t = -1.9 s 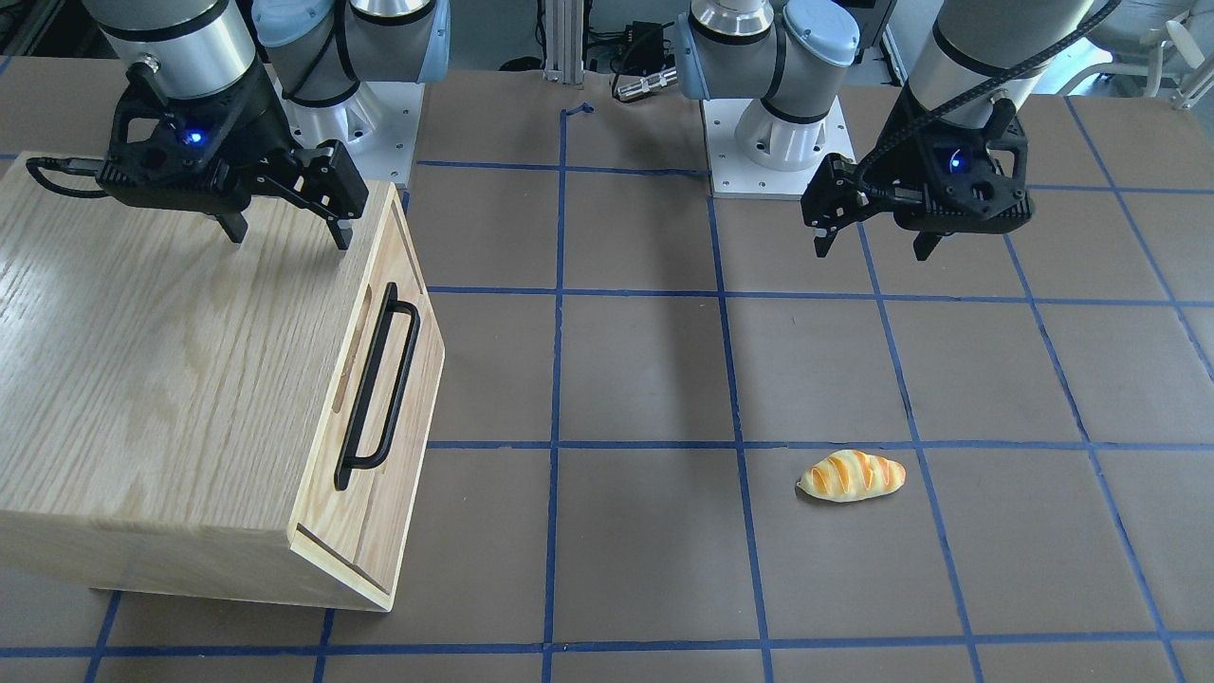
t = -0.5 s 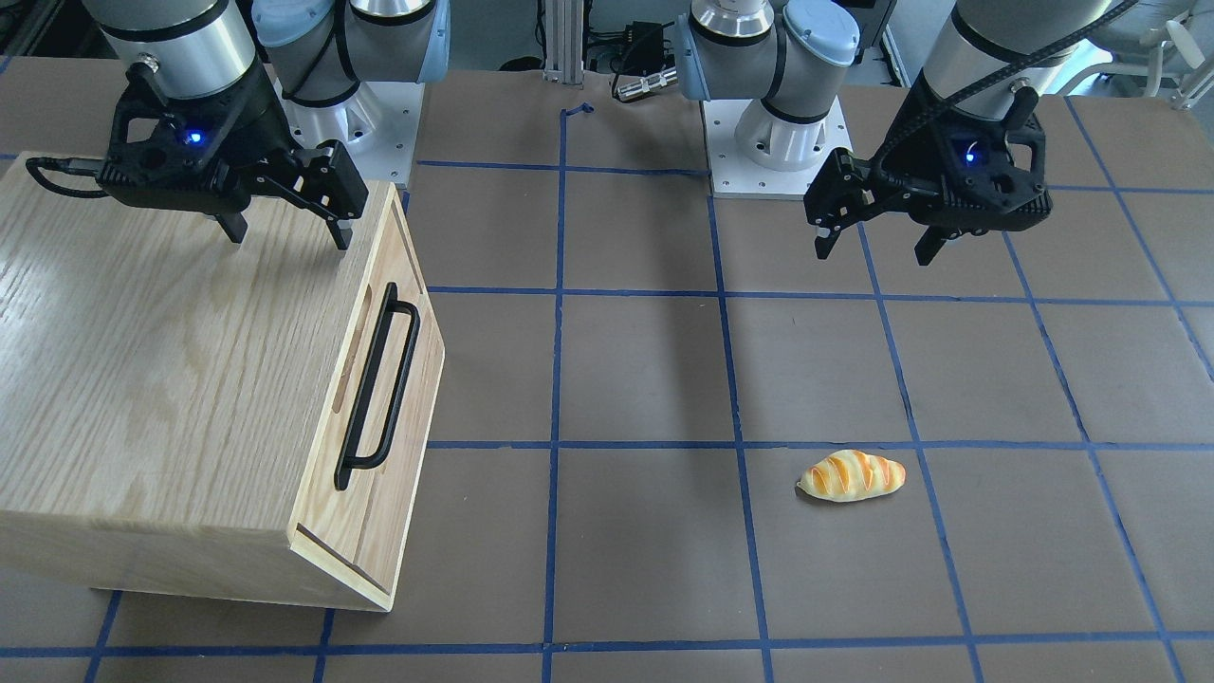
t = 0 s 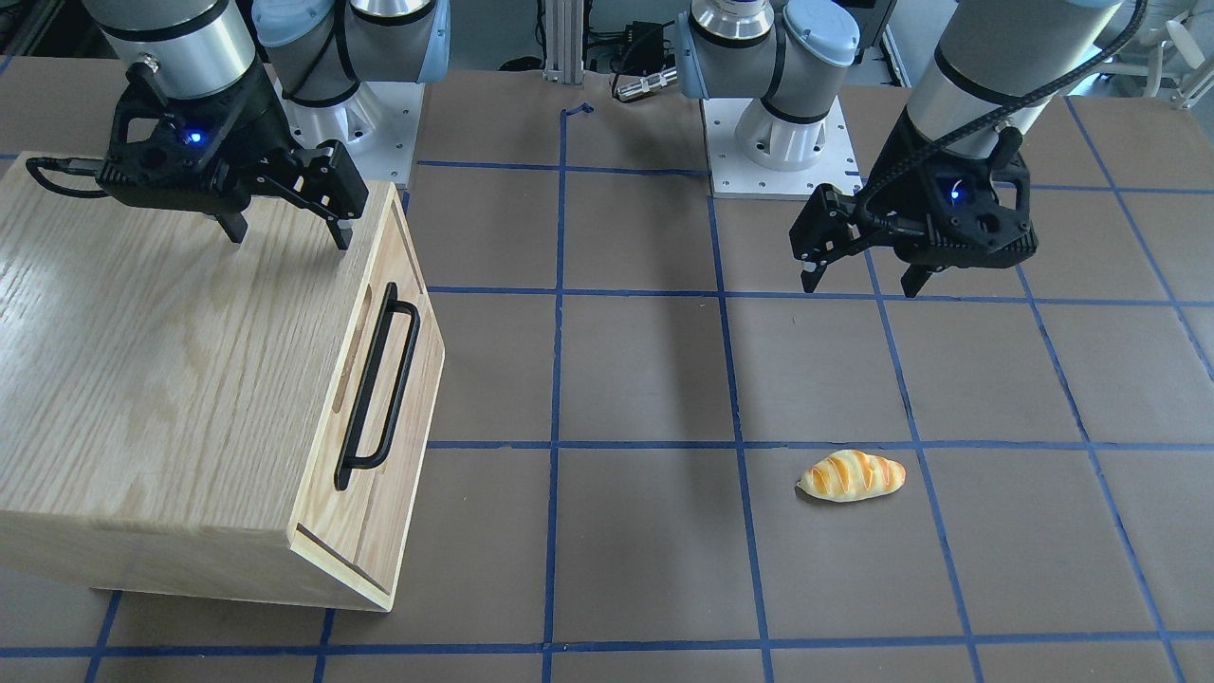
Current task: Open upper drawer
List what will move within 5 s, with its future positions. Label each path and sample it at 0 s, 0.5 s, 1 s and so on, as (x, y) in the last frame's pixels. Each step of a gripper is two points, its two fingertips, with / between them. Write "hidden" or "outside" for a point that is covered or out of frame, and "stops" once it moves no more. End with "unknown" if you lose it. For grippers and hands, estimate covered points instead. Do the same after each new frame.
robot's left gripper: (901, 289)/(809, 285) (811, 327)/(722, 324) (726, 345)/(633, 339) (643, 356)/(548, 349) (584, 369)/(491, 362) (540, 373)/(448, 366) (509, 370)/(417, 364) (494, 370)/(403, 363) (481, 362)/(390, 356) (477, 370)/(387, 363) (484, 373)/(395, 367)

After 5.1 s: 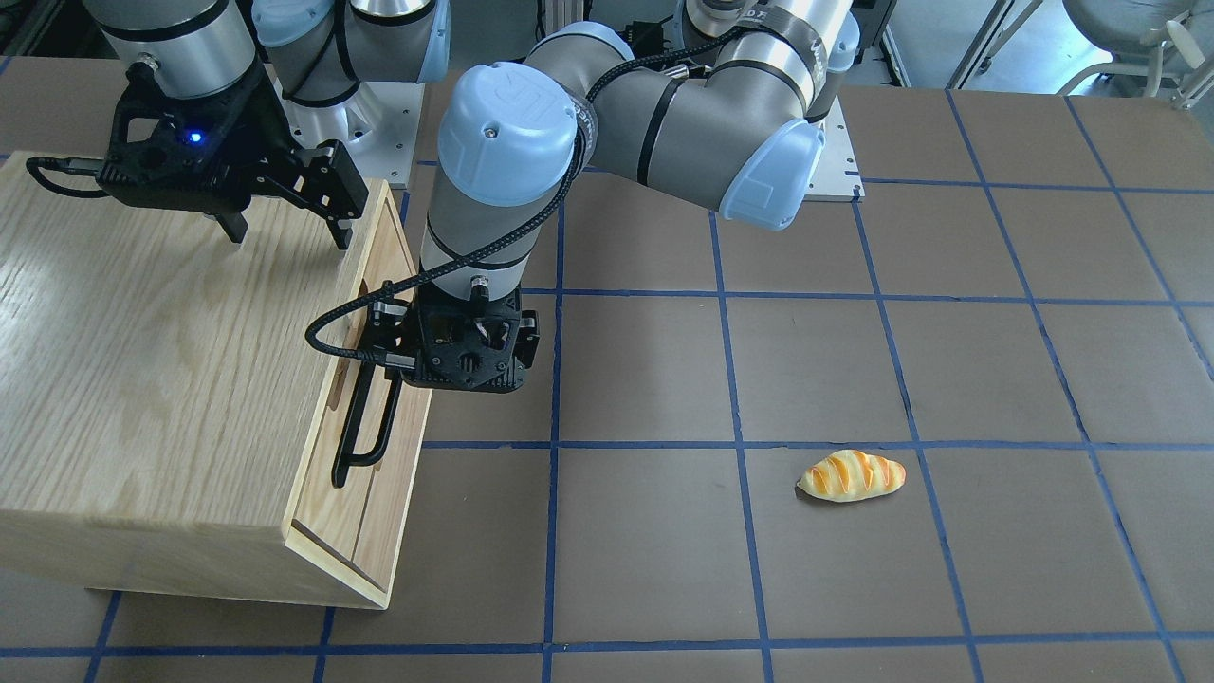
wooden upper drawer with black handle: (216, 381) (228, 382) (239, 383) (251, 383) (267, 383) (290, 384) (312, 385) (319, 386) stops
robot's left gripper: (488, 375)/(399, 369) (502, 377)/(412, 373) (512, 374)/(422, 371) (524, 374)/(434, 372) (539, 379)/(449, 376) (568, 383)/(477, 381) (590, 390)/(499, 388) (608, 394)/(517, 392) (625, 398)/(534, 396) (613, 393)/(521, 392) (602, 396)/(511, 395)

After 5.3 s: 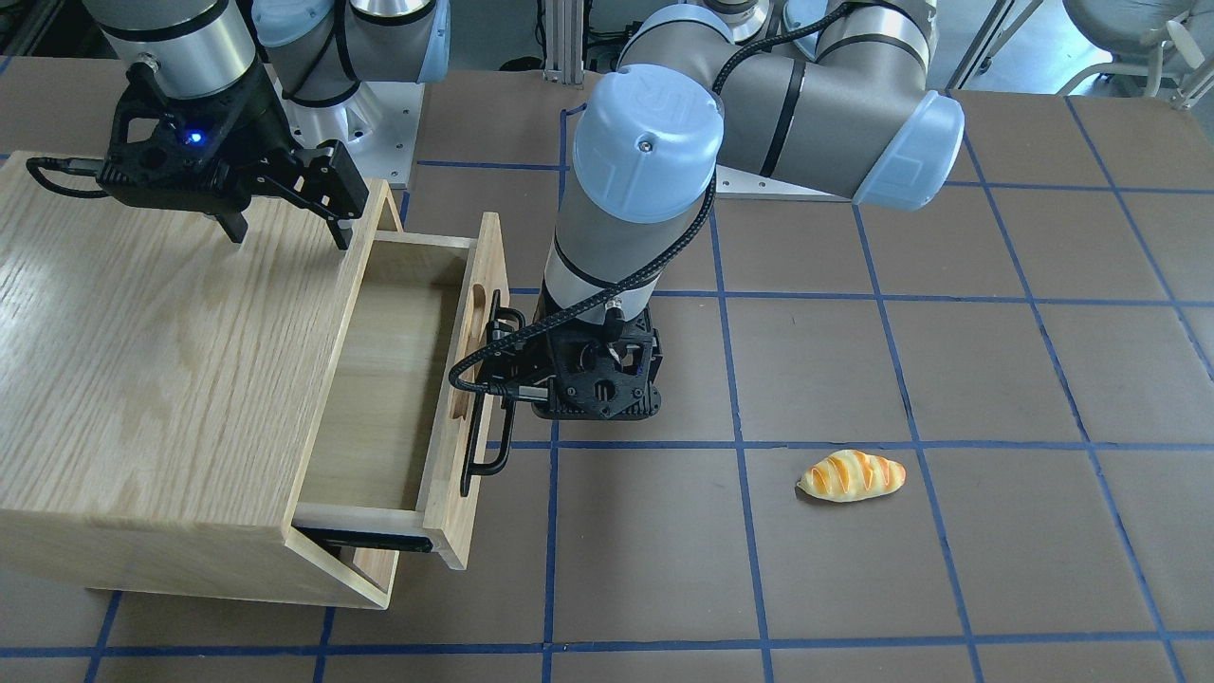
wooden upper drawer with black handle: (328, 387) (338, 387) (345, 387) (348, 388) (352, 389) (353, 389) (353, 389) (353, 389) (363, 389) (374, 389) (383, 389)
robot's left gripper: (602, 398)/(511, 397) (605, 400)/(515, 400) (619, 402)/(528, 402) (628, 402)/(537, 402) (631, 400)/(539, 400) (633, 400)/(542, 398) (627, 398)/(535, 398) (623, 404)/(533, 405) (631, 406)/(541, 407) (644, 410)/(553, 411) (657, 415)/(566, 416)

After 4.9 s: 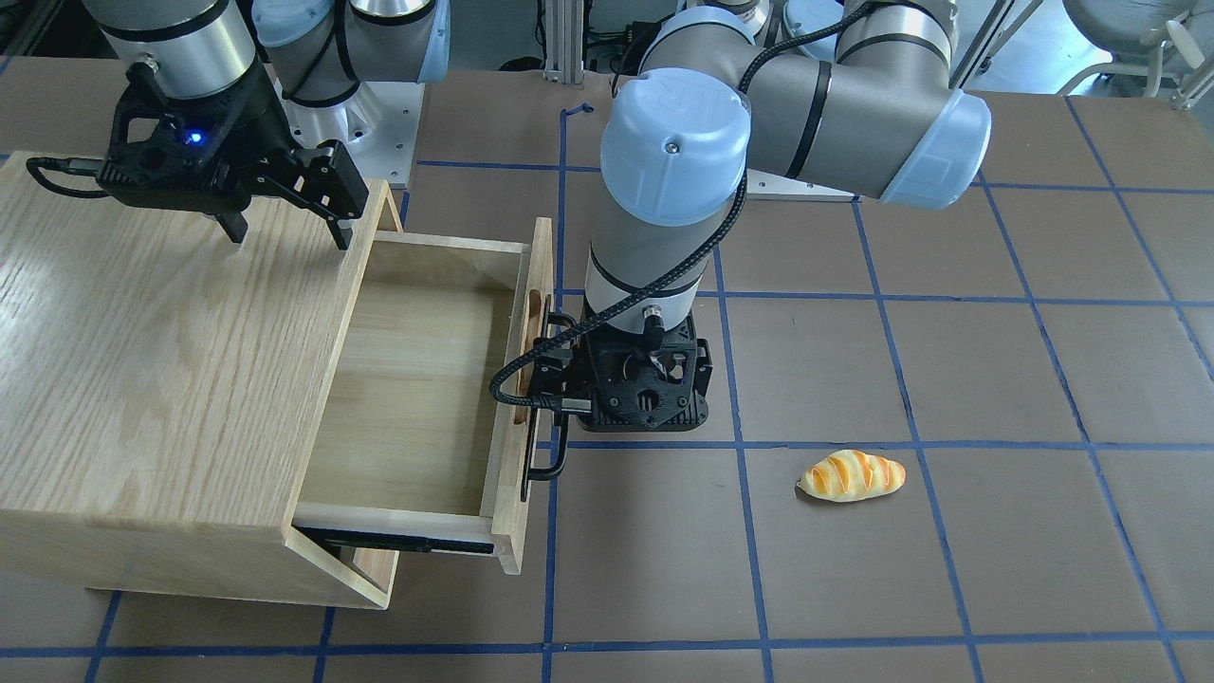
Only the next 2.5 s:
robot's left gripper: (655, 414)/(564, 415) (660, 416)/(568, 417) (670, 420)/(579, 421) (676, 403)/(583, 404) (738, 380)/(639, 382) (873, 354)/(771, 353)

